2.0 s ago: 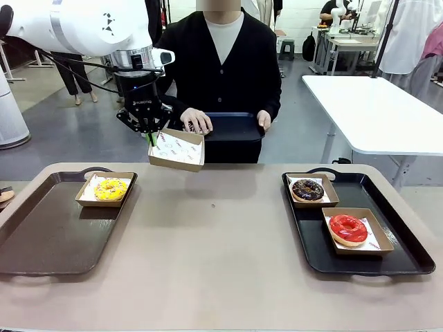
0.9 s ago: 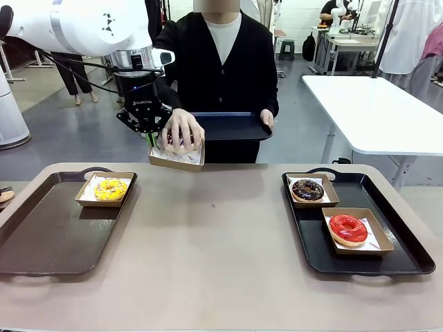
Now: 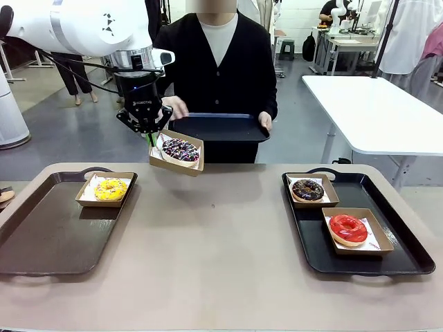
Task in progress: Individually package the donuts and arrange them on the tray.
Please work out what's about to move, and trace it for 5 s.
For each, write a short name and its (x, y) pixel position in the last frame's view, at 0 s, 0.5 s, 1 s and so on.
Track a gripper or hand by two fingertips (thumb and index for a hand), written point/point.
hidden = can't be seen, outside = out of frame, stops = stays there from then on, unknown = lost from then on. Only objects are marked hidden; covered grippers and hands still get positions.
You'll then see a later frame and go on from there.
cardboard box with paper liner: (176, 153) (176, 153) (166, 149) (99, 160) (60, 189) (62, 212) (64, 216) (65, 216) (70, 218) (71, 221) (71, 225)
chocolate donut with white drizzle and sprinkles: (180, 152) (180, 152) (171, 149) (106, 163) (69, 192) (69, 215) (72, 219) (73, 219) (77, 220) (78, 223) (78, 226)
small black serving tray: (219, 128) (209, 130) (208, 132) (211, 130) (242, 126) (278, 118) (310, 115) (342, 116) (364, 117) (372, 121) (377, 124)
hand on the left: (184, 113)/(187, 116) (165, 116)/(161, 124) (159, 124)/(156, 129) (162, 126)/(158, 132) (196, 126)/(195, 133) (240, 121)/(243, 129) (289, 120)/(293, 127) (337, 123)/(342, 130) (372, 126)/(378, 132) (382, 129)/(387, 135) (387, 132)/(390, 138)
hand on the right: (264, 127)/(268, 131) (253, 130)/(258, 135) (251, 131)/(256, 136) (256, 126)/(260, 132) (278, 116)/(283, 120) (301, 104)/(307, 108) (312, 99)/(319, 102) (322, 100)/(330, 103) (338, 105)/(344, 104) (346, 107)/(352, 106) (350, 109)/(357, 109)
robot's left gripper: (153, 144)/(153, 144) (153, 144)/(153, 144) (143, 139)/(143, 139) (69, 149)/(69, 149) (28, 182)/(28, 182) (37, 206)/(37, 206) (39, 209)/(39, 209) (40, 209)/(39, 209) (46, 208)/(46, 208) (51, 213)/(51, 213) (56, 214)/(43, 213)

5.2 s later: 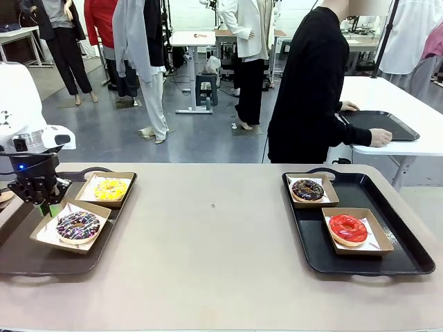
robot's left gripper: (61, 212)/(36, 211) (57, 212)/(28, 210) (37, 194)/outside (29, 189)/outside (19, 175)/outside outside outside outside outside stops

